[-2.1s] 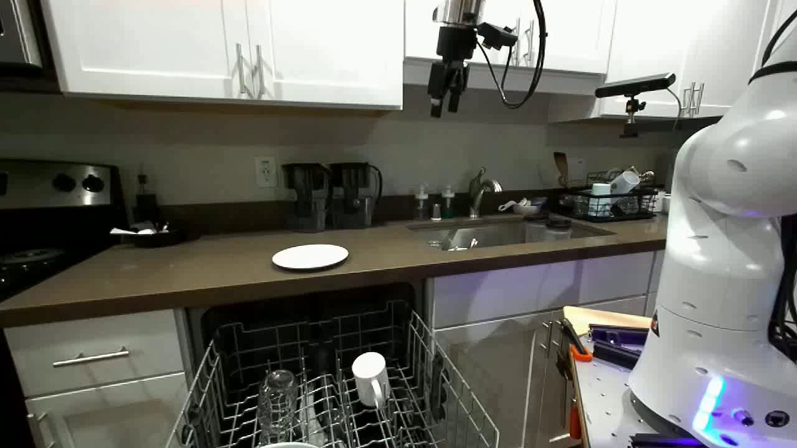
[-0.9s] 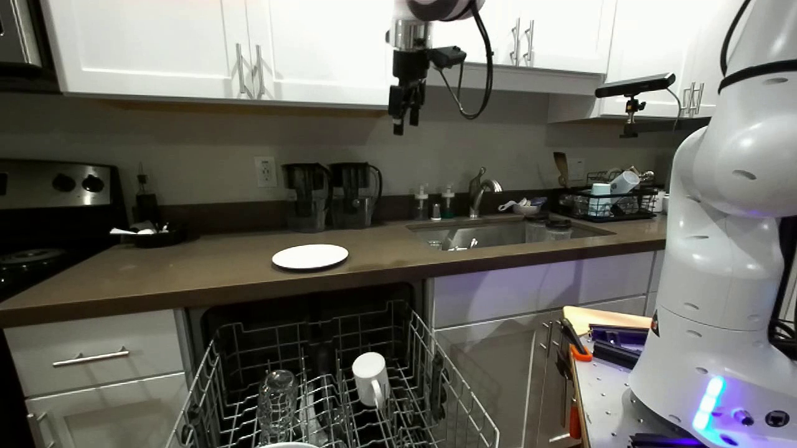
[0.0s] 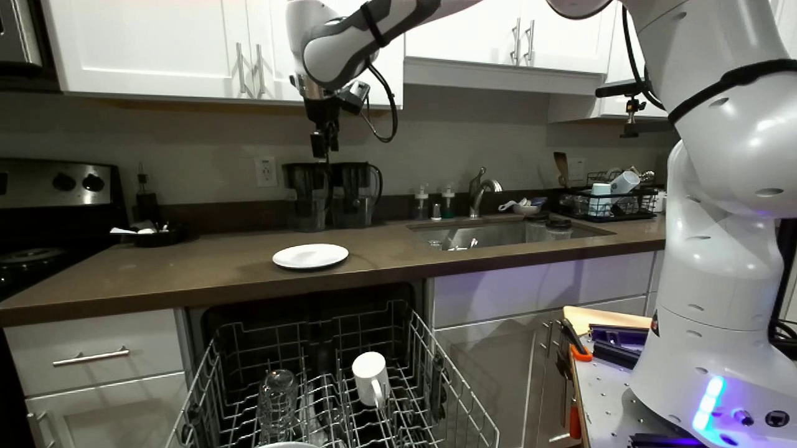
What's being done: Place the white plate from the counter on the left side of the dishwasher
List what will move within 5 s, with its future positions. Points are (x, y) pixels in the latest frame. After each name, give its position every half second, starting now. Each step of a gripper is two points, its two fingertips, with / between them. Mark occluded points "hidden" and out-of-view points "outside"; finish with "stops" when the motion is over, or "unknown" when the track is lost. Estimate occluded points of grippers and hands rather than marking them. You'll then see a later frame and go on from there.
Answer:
gripper: (335, 152)/(326, 169) (319, 174)/(312, 193) (314, 187)/(307, 207) (314, 234)/(307, 256) (310, 240)/(305, 263) (301, 244)/(294, 267) (299, 249)/(292, 272) (298, 252)/(292, 276) (311, 247)/(305, 271) (314, 240)/(309, 265) (297, 237)/(291, 261)

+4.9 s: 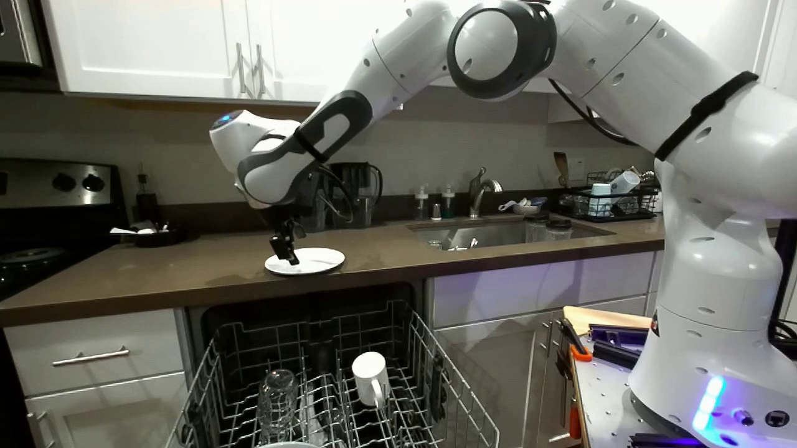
gripper: (303, 238)/(297, 263) (284, 242)/(277, 268) (276, 248)/(269, 275) (275, 256)/(269, 287) (298, 261)/(291, 298) (308, 249)/(305, 287) (304, 246)/(301, 284) (301, 242)/(299, 278) (299, 249)/(296, 282) (293, 251)/(291, 285) (291, 261)/(290, 287)

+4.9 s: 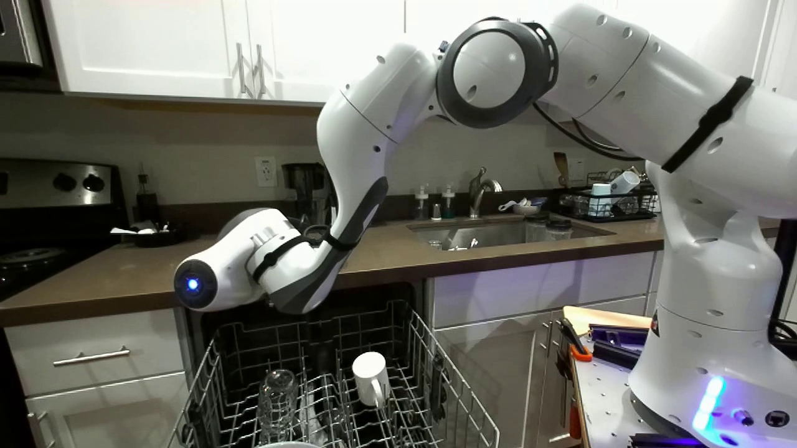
gripper: (291, 258)/(290, 287) (291, 266)/(290, 287) (290, 266)/(290, 287) (287, 264)/(287, 285) (282, 262)/(282, 283) (288, 268)/(288, 287) (295, 268)/(295, 286) (299, 267)/(300, 280) (301, 264)/(301, 279) stops

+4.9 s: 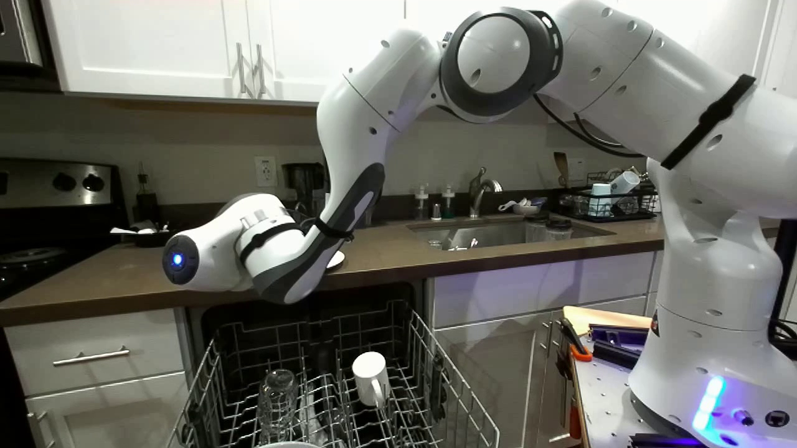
white plate: (305, 261) (304, 260) (303, 255) (303, 250) (302, 252) (301, 254) (300, 257) (302, 265) (299, 279) (291, 297) (288, 306)
gripper: (301, 270)/(301, 273) (300, 269)/(300, 272) (302, 263)/(302, 266) (301, 261)/(301, 264) (299, 257)/(299, 260) (299, 260)/(300, 263) (300, 275)/(300, 277) (302, 276)/(303, 279) (303, 297)/(304, 300) (291, 309)/(291, 312) (283, 317)/(282, 320)

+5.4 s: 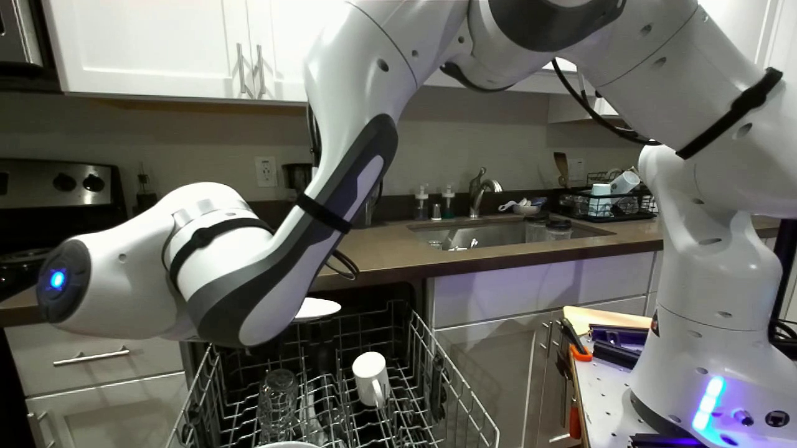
white plate: (288, 309) (285, 327) (286, 343) (287, 358) (287, 358) (288, 357) (288, 361) (285, 370) (281, 387) (279, 399) (277, 398)
gripper: (285, 316)/(285, 318) (284, 334)/(284, 337) (295, 363)/(294, 366) (287, 360)/(286, 364) (289, 358)/(289, 362) (289, 358)/(289, 362) (291, 363)/(291, 366) (293, 368)/(292, 371) (285, 389)/(285, 392) (293, 396)/(292, 400) (294, 386)/(293, 389)

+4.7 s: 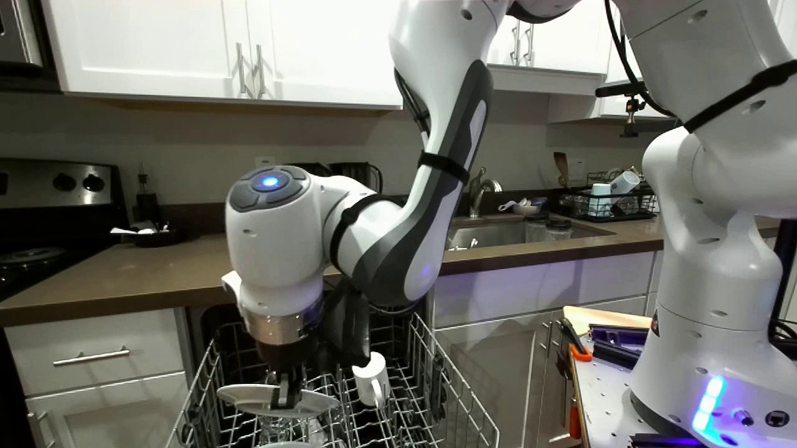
white plate: (279, 401) (275, 396) (275, 399) (285, 410) (287, 409) (281, 412) (275, 416) (270, 422) (266, 436) (263, 442) (262, 443)
gripper: (294, 393)/(293, 397) (294, 384)/(294, 387) (295, 388)/(294, 391) (305, 399)/(305, 402) (310, 386)/(310, 388) (294, 372)/(294, 374) (290, 380)/(291, 382) (295, 388)/(295, 389) (290, 400)/(290, 402) (286, 407)/(286, 408) (285, 405)/(285, 407)

